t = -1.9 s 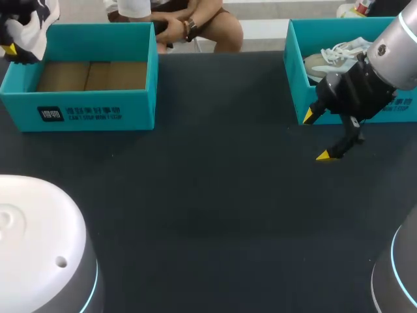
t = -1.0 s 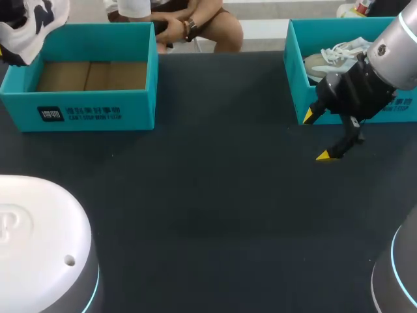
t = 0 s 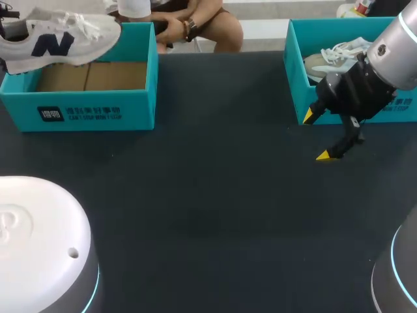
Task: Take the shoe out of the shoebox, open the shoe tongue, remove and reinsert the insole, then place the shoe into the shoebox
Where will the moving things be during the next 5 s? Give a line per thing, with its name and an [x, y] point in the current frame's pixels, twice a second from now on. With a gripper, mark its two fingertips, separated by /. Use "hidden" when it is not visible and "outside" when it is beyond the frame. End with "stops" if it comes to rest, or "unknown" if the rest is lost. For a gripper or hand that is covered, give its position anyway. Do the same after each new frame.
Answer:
white sneaker with navy logo: [59, 40] [62, 45] [66, 44] [78, 56] [81, 57] [81, 66] [81, 76] [82, 84] [81, 90] stops
robot's left gripper: outside outside [9, 47]/[3, 47] [23, 53]/[17, 52] [28, 59]/[23, 58] [30, 69]/[24, 68] [30, 80]/[24, 79] [29, 91]/[23, 90] [30, 100]/[24, 99] [32, 104]/[25, 103] [35, 103]/[24, 102]

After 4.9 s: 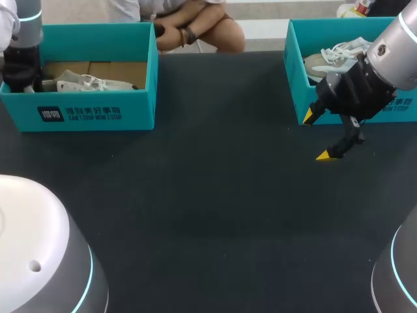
robot's left gripper: [36, 105]/[24, 103] [36, 100]/[22, 99] [40, 96]/[21, 93] [39, 78]/[15, 76] [22, 59]/outside [19, 64]/outside stops
robot's right gripper: [319, 161]/[307, 128] [319, 161]/[307, 128] [319, 161]/[307, 128] [319, 161]/[307, 128] [319, 161]/[307, 128] [337, 122]/[339, 94] [336, 97]/[353, 79] [341, 83]/[371, 75] [366, 55]/[399, 53] [383, 32]/[416, 31] [382, 33]/[411, 34]

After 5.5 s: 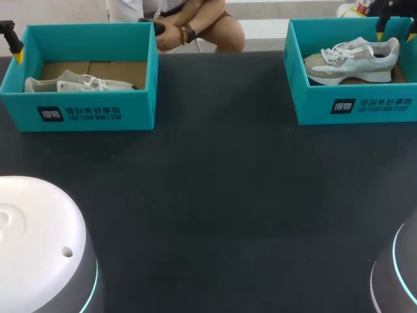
beige and white sneaker: [353, 62] [353, 62] [353, 62] [353, 56] [356, 40] [353, 23] [328, 34] [288, 64] [248, 95] [232, 122] [222, 149]
robot's right gripper: [379, 41]/[403, 42] [385, 48]/[403, 48] [387, 54]/[400, 54] [392, 55]/[395, 55] [400, 36]/[403, 36] [407, 13]/[411, 12] [394, 14]/[397, 13] [357, 47]/[361, 46] [312, 80]/[316, 79] [306, 84]/[310, 83] [295, 114]/[299, 113]

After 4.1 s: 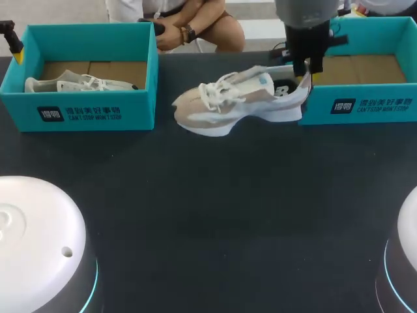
beige and white sneaker: [240, 101] [230, 128] [220, 155] [211, 179] [206, 197] [200, 214] [199, 218] stops
robot's right gripper: [305, 83]/[309, 82] [306, 84]/[310, 83] [291, 122]/[295, 122] [272, 162]/[276, 162] [258, 184]/[262, 183] [257, 194]/[261, 193] [257, 195]/[260, 194] [250, 194]/[258, 192] [224, 187]/[257, 171] [234, 189]/[259, 161] [231, 189]/[248, 158]

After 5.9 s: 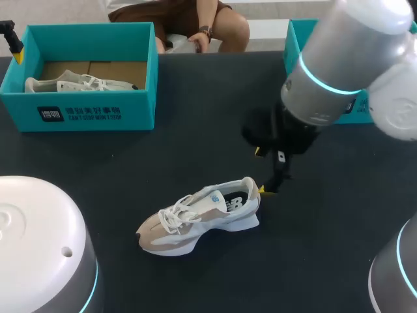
robot's right gripper: [263, 194]/[260, 160] [271, 195]/[270, 161] [289, 202]/[289, 169] [294, 210]/[291, 176] [298, 215]/[294, 180] [304, 217]/[300, 184] [303, 215]/[298, 183] [303, 215]/[298, 183] [291, 208]/[283, 178] [279, 209]/[268, 179] [261, 214]/[250, 184]

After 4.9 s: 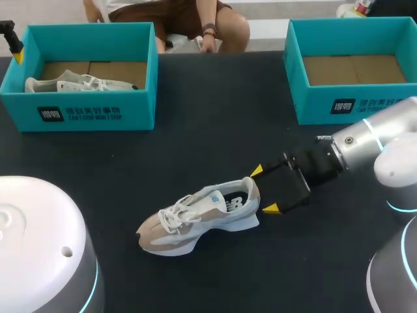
beige and white sneaker: [199, 218] [199, 218] [199, 217] [201, 214] [212, 210] [220, 211] stops
robot's left gripper: [19, 64]/outside [19, 64]/outside [19, 64]/outside [19, 64]/outside [19, 64]/outside [19, 64]/outside [19, 64]/outside [19, 64]/outside [27, 60]/outside [36, 62]/[2, 79] [48, 62]/[24, 85]
robot's right gripper: [263, 212]/[253, 183] [252, 218]/[241, 188] [241, 224]/[229, 195] [238, 221]/[229, 196] [252, 221]/[247, 195] [258, 226]/[256, 199] stops

